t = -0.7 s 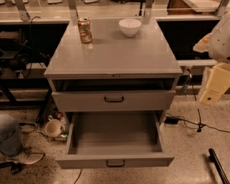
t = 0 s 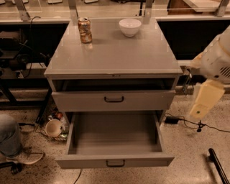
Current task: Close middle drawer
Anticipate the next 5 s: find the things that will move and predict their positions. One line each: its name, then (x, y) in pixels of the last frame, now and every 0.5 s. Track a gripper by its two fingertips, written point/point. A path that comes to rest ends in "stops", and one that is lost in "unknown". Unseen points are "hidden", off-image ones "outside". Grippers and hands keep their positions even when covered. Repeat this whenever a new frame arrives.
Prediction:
gray drawer with black handle: (115, 139) (115, 139) (115, 139) (115, 139) (115, 139) (115, 139) (115, 139) (115, 139) (115, 135) (115, 131) (115, 131)
robot gripper with yellow fingers: (194, 119)/(188, 115) (184, 135)/(179, 130) (172, 152)/(168, 147) (155, 174)/(152, 170) outside (134, 183)/(129, 178) (136, 182)/(131, 177) (138, 180)/(134, 176) (140, 175)/(135, 170) (140, 169)/(136, 164) (139, 165)/(135, 161)

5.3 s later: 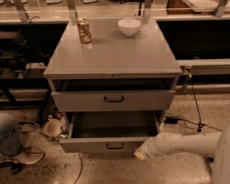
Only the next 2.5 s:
gray drawer with black handle: (114, 126) (115, 123) (114, 119) (114, 114) (114, 112) (114, 111)
robot gripper with yellow fingers: (138, 158)/(134, 154) (138, 154)/(134, 150) (135, 144)/(132, 140) (133, 137)/(130, 134) (132, 135)/(129, 132) (132, 133)/(128, 130)

